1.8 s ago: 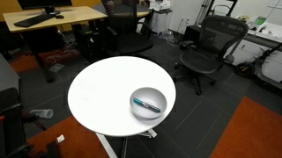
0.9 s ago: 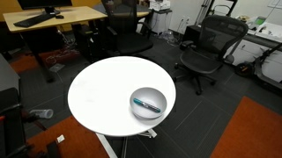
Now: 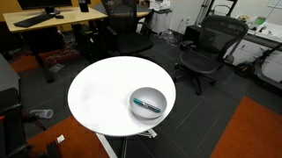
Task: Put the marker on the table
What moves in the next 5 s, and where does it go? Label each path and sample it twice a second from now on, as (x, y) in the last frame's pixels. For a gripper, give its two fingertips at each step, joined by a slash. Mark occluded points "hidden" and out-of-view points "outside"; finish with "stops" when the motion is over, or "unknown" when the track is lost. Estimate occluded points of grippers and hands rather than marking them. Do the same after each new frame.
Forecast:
gripper: (87, 11)/(89, 4) (112, 20)/(117, 9) (124, 36)/(133, 23) (134, 62)/(144, 48) (138, 78)/(148, 64) (139, 89)/(150, 75) (140, 97)/(150, 84) (141, 101)/(151, 88) (143, 105)/(151, 91) (144, 108)/(152, 94) (143, 109)/(151, 96)

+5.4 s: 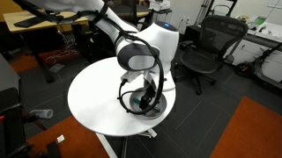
teal marker: (147, 105) (147, 105) (147, 105) (147, 105) (151, 98) (153, 85) (143, 72) (126, 63) (116, 60) (109, 61) (101, 63)
gripper: (145, 111)/(152, 97) (146, 112)/(153, 99) (149, 111)/(152, 105) (150, 109)/(152, 107) (155, 103)/(157, 101) (160, 89)/(161, 86) (148, 75)/(149, 72) (128, 66)/(129, 63) (120, 62)/(121, 60) (112, 64)/(114, 62) (104, 65)/(105, 64)

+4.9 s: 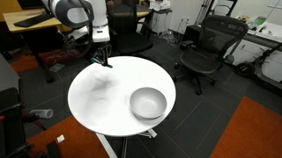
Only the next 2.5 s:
teal marker: (102, 63) (99, 65) (100, 70) (98, 76) stops
gripper: (105, 65)/(106, 64) (102, 67)/(104, 65) (103, 73)/(104, 71) (101, 75)/(106, 69) (102, 71)/(110, 61) (100, 60)/(109, 50)

